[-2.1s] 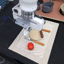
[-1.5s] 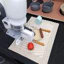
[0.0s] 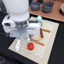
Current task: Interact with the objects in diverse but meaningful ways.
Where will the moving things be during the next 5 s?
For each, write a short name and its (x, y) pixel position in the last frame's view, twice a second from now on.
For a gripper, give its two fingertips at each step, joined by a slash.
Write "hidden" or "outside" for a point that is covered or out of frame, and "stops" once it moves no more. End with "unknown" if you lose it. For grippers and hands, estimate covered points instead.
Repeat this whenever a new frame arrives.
brown toy sausage: (41, 33) (41, 33) (41, 33) (41, 33) (41, 33) (42, 33) (42, 33) (42, 33) (45, 30) (46, 28) (39, 29)
gripper: (19, 35)/(30, 36) (29, 30)/(40, 29) (34, 29)/(45, 29) (37, 29)/(47, 28) (37, 30)/(46, 29) (36, 31)/(45, 31) (39, 32)/(43, 31) (41, 32)/(42, 31) (45, 30)/(46, 30) (46, 25)/(48, 25) (38, 27)/(40, 27)

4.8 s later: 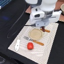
brown toy sausage: (43, 27) (35, 32) (32, 32) (30, 29) (28, 27) (28, 28) (28, 30) (25, 31) (24, 31) stops
gripper: (42, 25)/(44, 25) (34, 30)/(36, 30) (30, 31)/(32, 31) (29, 27)/(31, 27) (26, 25)/(28, 25) (27, 26)/(29, 26) (27, 29)/(28, 29) (24, 29)/(25, 29) (22, 28)/(26, 28) (21, 21)/(30, 21) (27, 12)/(35, 9)

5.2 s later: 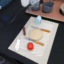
gripper: (30, 10)/(36, 6) (35, 7)/(39, 2) (39, 8)/(43, 3) (41, 12)/(45, 7) (39, 17)/(43, 12) (37, 19)/(40, 14) (36, 19)/(39, 14) (36, 20)/(39, 14) (35, 21)/(39, 16) (35, 21)/(38, 18) (36, 21)/(38, 17)

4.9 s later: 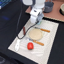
light blue milk carton: (39, 20) (41, 17) (40, 16) (34, 20) (27, 24) (20, 28) (13, 33) (10, 37) (6, 42) (8, 40) (10, 37)
gripper: (36, 21)/(38, 18) (38, 17)/(41, 14) (36, 15)/(40, 12) (31, 19)/(35, 16) (23, 23)/(28, 20) (16, 26)/(22, 23) (8, 31)/(15, 28) (2, 38)/(9, 35) (1, 41)/(8, 39) (4, 38)/(11, 36) (6, 35)/(12, 33)

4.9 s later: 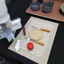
light blue milk carton: (10, 37) (11, 38) stops
gripper: (6, 35)/(12, 33) (6, 37)/(12, 34) (6, 37)/(12, 34) (6, 30)/(15, 26) (10, 17)/(18, 12) (13, 15)/(22, 10) (15, 18)/(25, 14) (14, 22)/(25, 19) (13, 26)/(24, 22) (12, 31)/(23, 28) (9, 37)/(20, 34)

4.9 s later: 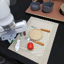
white and blue toy fish: (17, 45) (17, 45) (17, 45) (17, 45) (17, 46) (17, 46) (18, 46) (22, 38) (28, 29) (34, 22) (37, 17)
light blue milk carton: (10, 38) (10, 38) hidden hidden hidden hidden hidden (9, 37) stops
gripper: (10, 36)/(20, 33) (6, 42)/(17, 40) (9, 43)/(19, 43) (13, 42)/(22, 43) (14, 42)/(23, 44) (15, 43)/(18, 44) (16, 43)/(19, 43) (20, 35)/(24, 36) (26, 26)/(29, 26) (32, 20)/(35, 19) (36, 15)/(39, 14)

